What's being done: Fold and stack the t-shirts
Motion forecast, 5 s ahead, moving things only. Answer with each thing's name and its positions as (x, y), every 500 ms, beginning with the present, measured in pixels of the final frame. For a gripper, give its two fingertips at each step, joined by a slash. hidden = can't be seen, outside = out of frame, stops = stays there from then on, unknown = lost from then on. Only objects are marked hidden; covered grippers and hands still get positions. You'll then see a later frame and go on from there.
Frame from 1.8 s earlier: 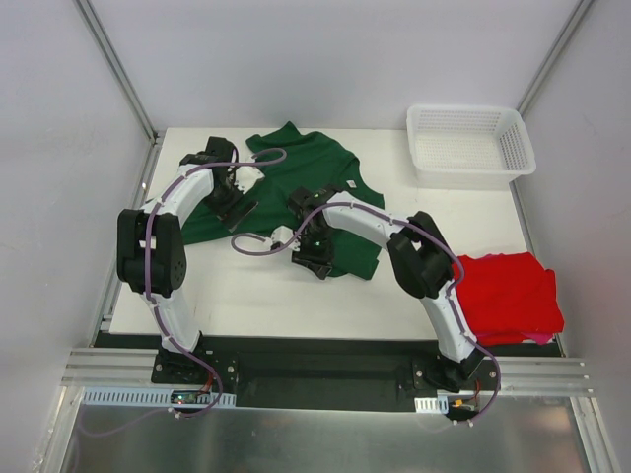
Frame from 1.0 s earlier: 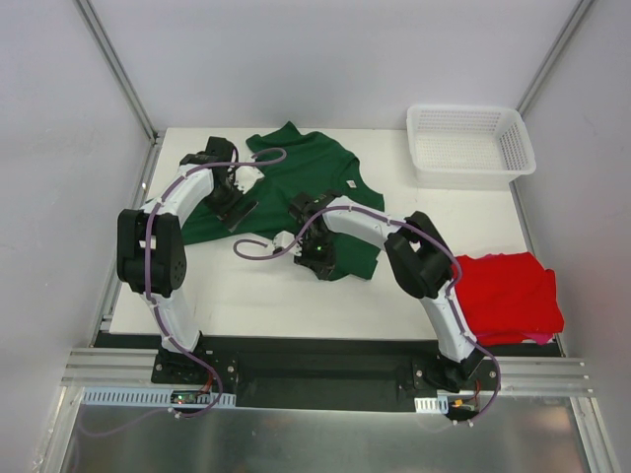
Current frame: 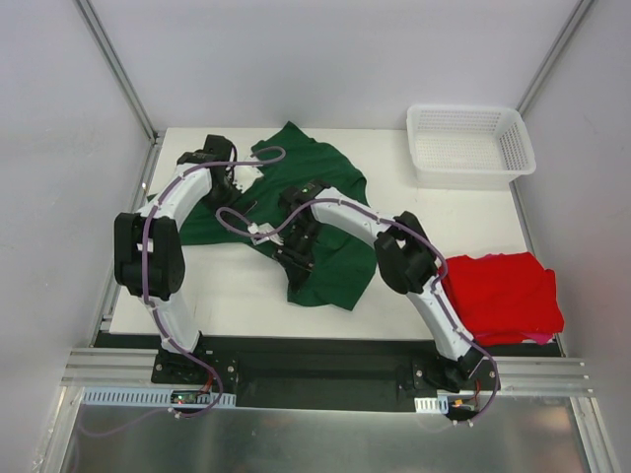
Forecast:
green t-shirt: (288, 214) (288, 214) (288, 210) (288, 208) (287, 208) (285, 207) (283, 207) (283, 207) (283, 207) (282, 208) (275, 210)
robot's left gripper: (209, 206)/(231, 228) (220, 193)/(241, 216) (223, 203)/(243, 226) (223, 208)/(243, 231) (240, 176)/(258, 198) (240, 177)/(254, 201) (232, 175)/(246, 200) (228, 148)/(243, 175) (231, 160)/(244, 186) (226, 156)/(239, 183) (212, 155)/(224, 181)
robot's right gripper: (294, 292)/(294, 287) (341, 256)/(345, 245) (347, 234)/(352, 220) (356, 232)/(360, 217) (372, 241)/(375, 226) (376, 256)/(380, 242) (351, 263)/(355, 248) (327, 262)/(331, 246) (338, 279)/(340, 264) (346, 294)/(345, 282) (349, 305)/(347, 293)

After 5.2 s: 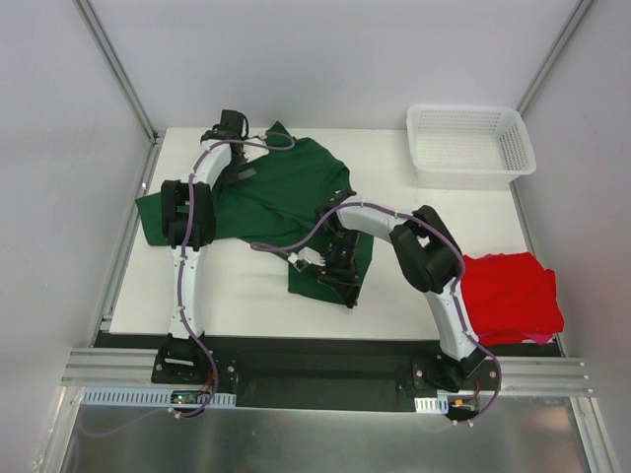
green t-shirt: (273, 211) (276, 210) (280, 210) (283, 211) (286, 216) (288, 222) (288, 222) (288, 223) (297, 224) (311, 225) (320, 226)
robot's left gripper: (211, 154)/(223, 180) (199, 117)/(217, 144) (194, 179)/(213, 205) (195, 209)/(213, 234) (192, 211)/(211, 235) (185, 201)/(205, 225) (186, 198)/(205, 222) (185, 198)/(205, 223) (185, 206)/(205, 230) (181, 208)/(203, 232) (180, 235)/(196, 260)
robot's right gripper: (349, 307)/(347, 296) (341, 303)/(334, 287) (335, 242)/(342, 217) (330, 217)/(342, 191) (338, 238)/(345, 211) (338, 272)/(341, 245) (318, 215)/(329, 187) (312, 229)/(323, 207) (327, 228)/(338, 205) (354, 220)/(364, 194) (362, 217)/(372, 191)

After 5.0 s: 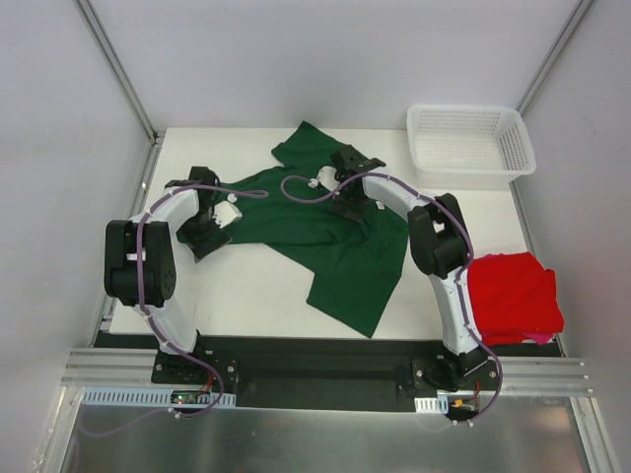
robot's left gripper: (180, 234)/(197, 260) (177, 226)/(186, 245) (179, 238)/(183, 248) (180, 236)/(184, 245) (183, 233)/(186, 241) (185, 241)/(187, 245) (185, 225)/(185, 225) (187, 196)/(188, 197) (186, 161)/(186, 162) (189, 164)/(189, 165) (194, 137)/(199, 153)
robot's right gripper: (362, 217)/(372, 191) (363, 219)/(374, 193) (363, 219)/(374, 192) (361, 221)/(372, 195) (359, 223)/(369, 196) (359, 223)/(369, 196) (356, 225)/(366, 197) stops

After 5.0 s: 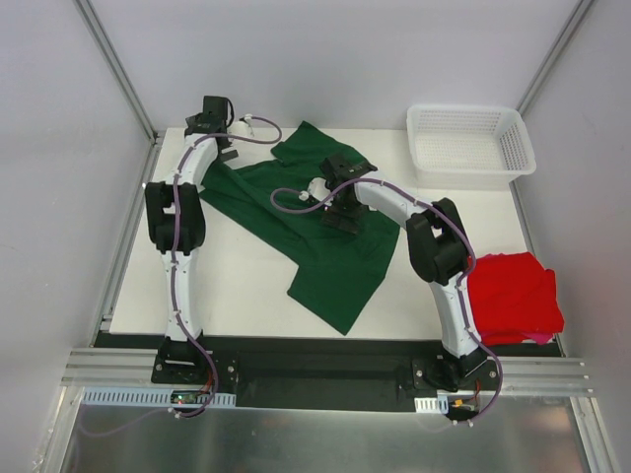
robot's left gripper: (191, 129)/(201, 158) (187, 163)/(204, 189) (203, 186)/(220, 200) (202, 190)/(218, 202) (199, 190)/(215, 202) (201, 191)/(214, 201) (209, 198)/(210, 198) (207, 211)/(208, 211) (202, 213)/(202, 213) (200, 224)/(200, 224) (190, 253)/(191, 253)
robot's right gripper: (355, 229)/(364, 202) (355, 232)/(363, 205) (356, 235)/(364, 208) (358, 239)/(366, 212) (360, 239)/(368, 212) (363, 239)/(370, 212) (363, 239)/(371, 212) (344, 209)/(354, 182) (337, 217)/(344, 190) (340, 214)/(345, 186) (342, 214)/(346, 186)

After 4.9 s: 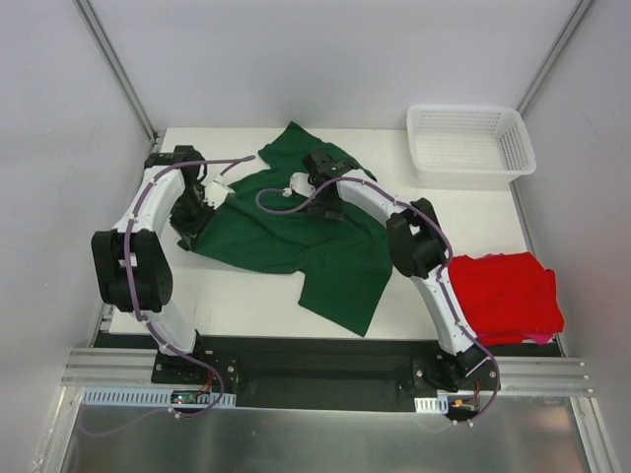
green t-shirt: (307, 229) (303, 231) (294, 236) (294, 236) (294, 236) (294, 236) (293, 235) (290, 231) stops
robot's left gripper: (192, 246)/(193, 247) (188, 274)/(189, 275) (177, 273)/(204, 295) (195, 199)/(221, 215) (210, 174)/(233, 190) (225, 186)/(245, 203) (227, 179)/(246, 199) (224, 170)/(242, 192) (221, 164)/(240, 187) (221, 158)/(238, 182) (219, 147)/(235, 173)
robot's right gripper: (342, 213)/(346, 185) (343, 214)/(347, 186) (350, 218)/(353, 190) (326, 223)/(332, 194) (322, 244)/(322, 217) (320, 260)/(316, 238) (311, 268)/(302, 249) (290, 281)/(286, 264) (291, 286)/(290, 270) (292, 298)/(290, 282) (300, 309)/(296, 294)

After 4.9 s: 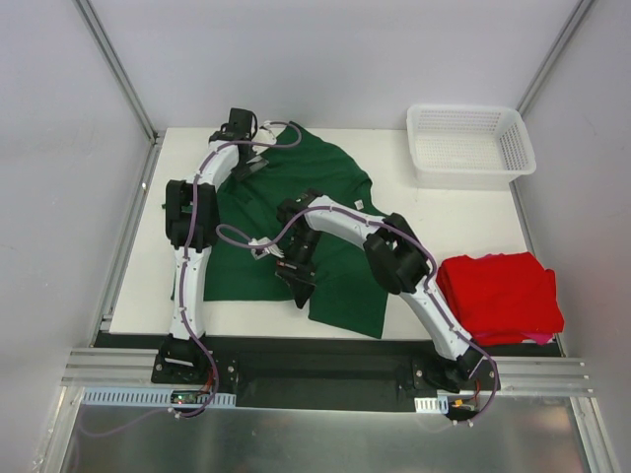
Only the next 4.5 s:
robot's left gripper: (219, 148)/(235, 174) (218, 145)/(233, 170) (161, 128)/(190, 153) (185, 226)/(213, 239) (189, 215)/(218, 226) (186, 215)/(215, 227) (190, 195)/(219, 208) (203, 219)/(231, 231) (190, 250)/(220, 264) (195, 281)/(223, 296)
robot's right gripper: (300, 308)/(296, 293) (300, 310)/(296, 296) (299, 300)/(301, 285) (301, 258)/(307, 239) (305, 279)/(306, 262) (295, 304)/(290, 290) (284, 328)/(275, 316) (290, 261)/(291, 243) (291, 202)/(305, 182) (263, 181)/(277, 160)

